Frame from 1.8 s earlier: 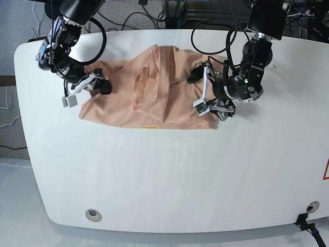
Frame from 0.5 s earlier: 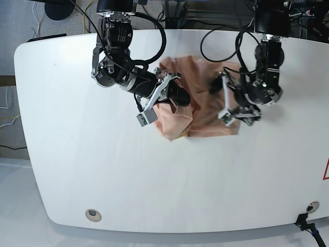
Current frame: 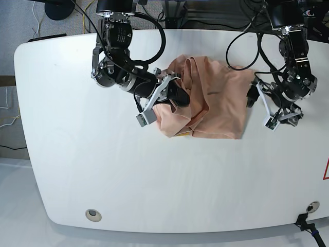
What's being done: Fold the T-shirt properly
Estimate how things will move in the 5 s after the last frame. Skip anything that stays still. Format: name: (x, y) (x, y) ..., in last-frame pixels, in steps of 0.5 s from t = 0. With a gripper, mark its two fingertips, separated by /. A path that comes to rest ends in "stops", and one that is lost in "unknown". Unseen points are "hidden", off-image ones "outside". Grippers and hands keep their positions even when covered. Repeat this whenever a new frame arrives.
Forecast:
peach T-shirt with emoji print: (205, 98) (205, 99) (203, 98) (210, 99) (216, 100) (220, 100) (218, 98) (217, 98) (213, 101) (209, 105) (205, 108)
robot's left gripper: (272, 121)/(249, 106) (253, 111)/(246, 107) (241, 107)/(237, 104) (238, 106)/(234, 104) (233, 106)/(230, 104) (234, 107)/(230, 104) (265, 118)/(261, 116) (259, 128)/(255, 126) (231, 101)/(227, 99) (238, 100)/(235, 97) (239, 125)/(235, 122)
robot's right gripper: (187, 106)/(185, 106) (187, 106)/(186, 106) (187, 106)/(186, 106) (210, 112)/(209, 112) (239, 106)/(238, 107) (250, 104)/(247, 106) (254, 114)/(245, 121) (234, 124)/(224, 133) (218, 136)/(208, 145) (198, 132)/(198, 133) (177, 120)/(176, 120)

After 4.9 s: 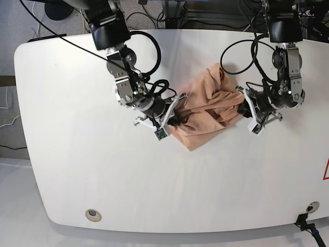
robot's left gripper: (242, 119)/(238, 117) (230, 133)/(227, 130) (235, 111)/(231, 108) (231, 108)/(227, 104) (212, 104)/(208, 101) (217, 98)/(213, 95) (226, 118)/(222, 115) (250, 123)/(246, 120) (265, 107)/(261, 105) (263, 69)/(259, 67) (266, 29)/(261, 27)
robot's right gripper: (177, 126)/(177, 126) (177, 117)/(176, 117) (175, 143)/(174, 143) (190, 128)/(184, 130) (195, 143)/(179, 149) (184, 137)/(183, 137) (178, 120)/(178, 120) (174, 136)/(174, 136) (148, 114)/(148, 114) (120, 69)/(120, 69) (117, 20)/(117, 20)

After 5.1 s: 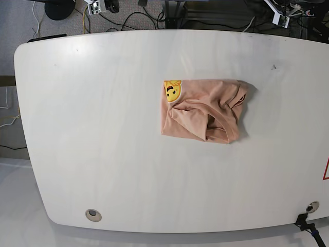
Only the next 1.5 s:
robot's left gripper: (264, 22)/(260, 21) (245, 5)/(241, 4) (221, 6)/(218, 6) (227, 6)/(223, 6)
robot's right gripper: (116, 15)/(115, 15) outside outside outside

